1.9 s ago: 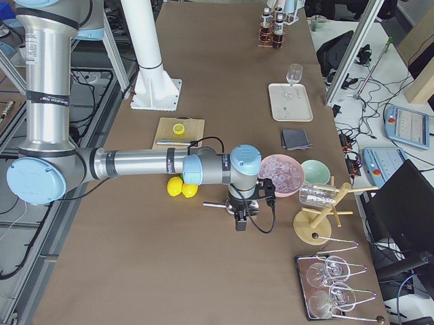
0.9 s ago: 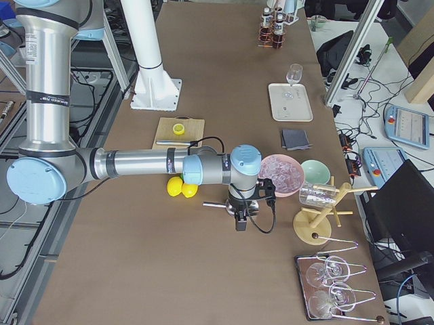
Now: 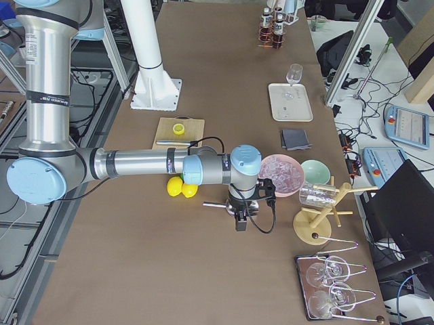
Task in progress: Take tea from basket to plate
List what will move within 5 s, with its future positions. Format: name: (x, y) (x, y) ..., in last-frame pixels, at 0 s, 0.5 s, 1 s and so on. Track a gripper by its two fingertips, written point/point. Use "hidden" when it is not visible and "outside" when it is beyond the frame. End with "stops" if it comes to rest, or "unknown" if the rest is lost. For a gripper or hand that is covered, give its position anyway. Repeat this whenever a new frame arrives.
tea bottle with white cap: (278, 32) (279, 29) (279, 27) (279, 25) (278, 25) (275, 30) (266, 44) (258, 58) (253, 69) (246, 78) (239, 85)
copper wire basket: (272, 31) (272, 29) (271, 26) (271, 24) (270, 24) (266, 29) (256, 42) (247, 55) (242, 64) (236, 72) (230, 79)
second tea bottle with white cap: (266, 26) (266, 23) (266, 21) (265, 19) (264, 18) (259, 23) (251, 36) (242, 49) (236, 60) (231, 67) (224, 74)
third tea bottle with white cap: (277, 24) (277, 21) (277, 19) (277, 17) (276, 16) (272, 20) (265, 32) (257, 43) (253, 52) (248, 60) (242, 68)
robot's left gripper: outside outside outside outside outside outside outside (260, 15)/(256, 15) (252, 28)/(248, 28) (246, 35)/(241, 35) (238, 44)/(233, 44)
robot's right gripper: (236, 205)/(239, 228) (236, 205)/(239, 227) (236, 205)/(239, 228) (237, 206)/(239, 229) (237, 207)/(239, 231) (236, 206)/(238, 230) (238, 203)/(241, 226) (247, 178)/(256, 199) (251, 137)/(266, 152) (251, 108)/(267, 120) (250, 91)/(265, 103)

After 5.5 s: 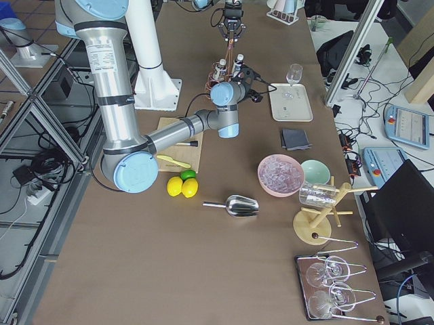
tea bottle with white cap: (233, 90) (232, 91) (231, 91) (231, 91) (231, 91) (231, 91) (231, 91) (234, 87) (245, 74) (259, 68) (279, 74)
copper wire basket: (225, 83) (224, 85) (224, 85) (224, 85) (224, 85) (224, 85) (224, 85) (225, 85) (225, 85) (228, 83) (235, 75)
third tea bottle with white cap: (237, 73) (236, 74) (235, 74) (235, 74) (235, 74) (235, 74) (235, 74) (235, 74) (236, 73) (238, 71) (245, 64)
robot's left gripper: (233, 49)/(229, 49) (233, 50)/(228, 50) (233, 51)/(229, 50) (233, 51)/(229, 51) (233, 51)/(229, 51) (233, 51)/(229, 51) (233, 51)/(229, 51) (233, 51)/(229, 51) (233, 51)/(229, 51) (235, 49)/(231, 49) (241, 42)/(237, 42)
robot's right gripper: (245, 84)/(260, 95) (240, 76)/(254, 86) (234, 73)/(248, 82) (233, 69)/(246, 78) (233, 68)/(246, 77) (233, 70)/(244, 78) (233, 73)/(243, 80) (235, 71)/(240, 74) (245, 53)/(250, 56) (263, 47)/(268, 51) (284, 60)/(289, 63)

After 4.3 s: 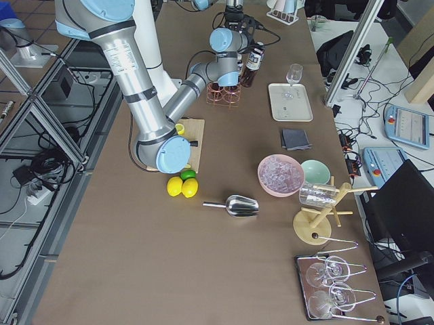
tea bottle with white cap: (252, 66) (272, 72) (292, 78) (296, 85) (298, 91) (299, 97) stops
copper wire basket: (225, 85) (233, 78) (240, 70) (248, 56) (256, 41) (264, 26) (269, 22) (276, 22) (280, 24) stops
second tea bottle with white cap: hidden hidden (236, 66) (242, 53) (250, 38) (258, 22) (262, 16) (269, 18) (274, 19) hidden hidden
third tea bottle with white cap: (236, 73) (243, 67) (250, 60) (256, 46) (262, 31) (268, 16) (274, 11) (282, 12) (286, 14) hidden hidden
robot's left gripper: (234, 51)/(230, 51) (239, 45)/(235, 45) (245, 36)/(241, 36) (255, 21)/(251, 21) outside outside outside outside outside stops
robot's right gripper: (256, 46)/(261, 50) (275, 56)/(281, 60) (299, 61)/(304, 65) (310, 68)/(314, 72) (305, 78)/(309, 81) (305, 82)/(309, 86) (302, 75)/(311, 84) (302, 62)/(313, 72) (307, 63)/(317, 74) (310, 73)/(317, 83) (301, 110)/(306, 124)

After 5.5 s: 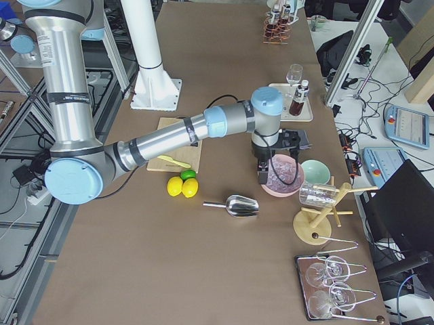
robot's right gripper: (262, 162)/(263, 183) (226, 201)/(227, 224) (222, 215)/(225, 239) (226, 208)/(228, 232) (225, 208)/(226, 232) (224, 209)/(224, 234) (224, 209)/(224, 234) (223, 210)/(224, 234) stops

